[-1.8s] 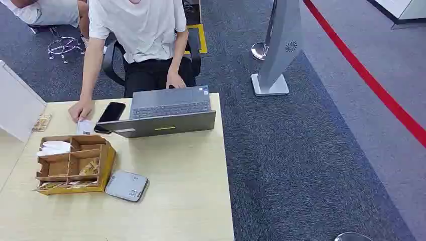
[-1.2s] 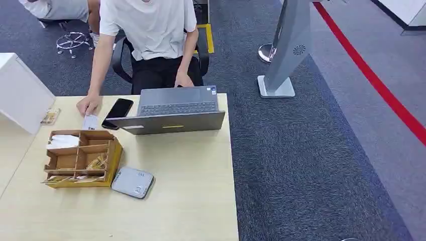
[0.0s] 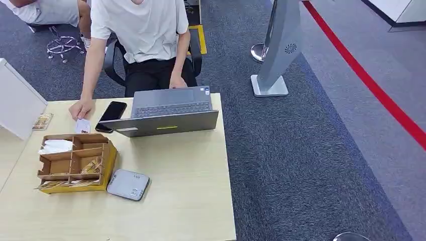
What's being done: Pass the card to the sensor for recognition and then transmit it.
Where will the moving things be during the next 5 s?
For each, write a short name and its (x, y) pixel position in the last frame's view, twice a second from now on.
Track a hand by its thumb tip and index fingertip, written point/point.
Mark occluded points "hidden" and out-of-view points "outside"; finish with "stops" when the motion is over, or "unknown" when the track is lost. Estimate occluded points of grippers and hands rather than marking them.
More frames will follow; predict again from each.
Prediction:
white card: (83, 126) (64, 120) (45, 114) (39, 116) (35, 121) (32, 126) (47, 134) (68, 144) (88, 154) (109, 162) (125, 168)
robot hand: outside outside (17, 149)/(0, 148) (19, 144)/(5, 143) (23, 138)/(12, 136) (26, 132)/(19, 130) (44, 139)/(39, 136) (67, 149)/(62, 146) (89, 158)/(85, 154) (109, 165)/(108, 159) (125, 171)/(127, 163)
human hand on the left: (79, 118)/(75, 120) (63, 113)/(62, 115) (46, 108)/(49, 110) (40, 106)/(44, 109) (37, 106)/(41, 109) (34, 105)/(38, 109) (66, 101)/(67, 105) (107, 96)/(105, 100) (140, 91)/(135, 96) stops
human hand on the right: (170, 89)/(178, 93) (170, 89)/(178, 93) (170, 89)/(178, 93) (169, 89)/(178, 93) (169, 89)/(176, 93) (168, 89)/(175, 93) (173, 91)/(185, 95) (181, 94)/(199, 98) (187, 96)/(209, 100) stops

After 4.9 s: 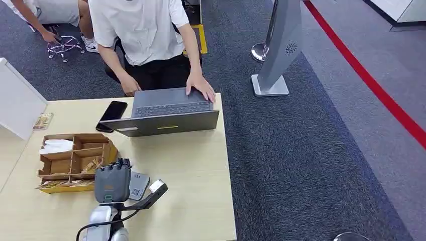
white card: (125, 168) hidden hidden (97, 131) hidden hidden (126, 85) hidden hidden hidden hidden
robot hand: (125, 170)/(126, 162) (127, 173)/(127, 165) (115, 158)/(114, 151) (86, 122)/(82, 115) (36, 66)/(30, 58) (41, 77)/(36, 70) (59, 97)/(45, 58) (82, 126)/(71, 88) (92, 162)/(85, 127) (91, 192)/(85, 156) (88, 207)/(80, 168)
human hand on the left: (140, 91)/(135, 96) (141, 91)/(135, 96) (141, 91)/(135, 96) (135, 90)/(130, 95) (101, 82)/(99, 93) (44, 75)/(47, 91) (127, 83)/(124, 87) (146, 87)/(141, 91) stops

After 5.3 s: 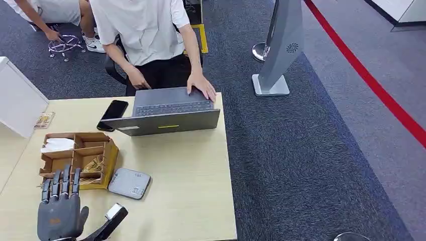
robot hand: (86, 206)/(78, 168) (86, 205)/(76, 169) (87, 202)/(74, 167) (87, 196)/(71, 160) (77, 194)/(59, 160) (80, 194)/(65, 160) (83, 191)/(68, 157) (84, 188)/(68, 154) (82, 186)/(68, 159) (79, 183)/(73, 171) (76, 180)/(74, 173)
human hand on the right: (188, 93)/(208, 99) (188, 94)/(208, 99) (187, 94)/(208, 99) (187, 94)/(208, 99) (187, 93)/(207, 99) (186, 91)/(205, 97) (181, 80)/(194, 84) (175, 78)/(184, 81) (169, 88)/(178, 91) stops

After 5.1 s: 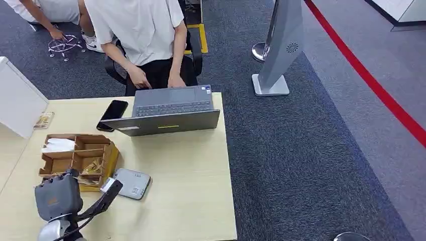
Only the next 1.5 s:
small clear packet with golden contents: (84, 179) (88, 162) (87, 134) (86, 105)
robot hand: (76, 179)/(73, 172) (80, 161)/(78, 153) (80, 134)/(78, 126) (79, 103)/(78, 95)
human hand on the right: (168, 88)/(176, 91) (126, 67)/(127, 78) (105, 77)/(106, 87) (89, 94)/(92, 100)

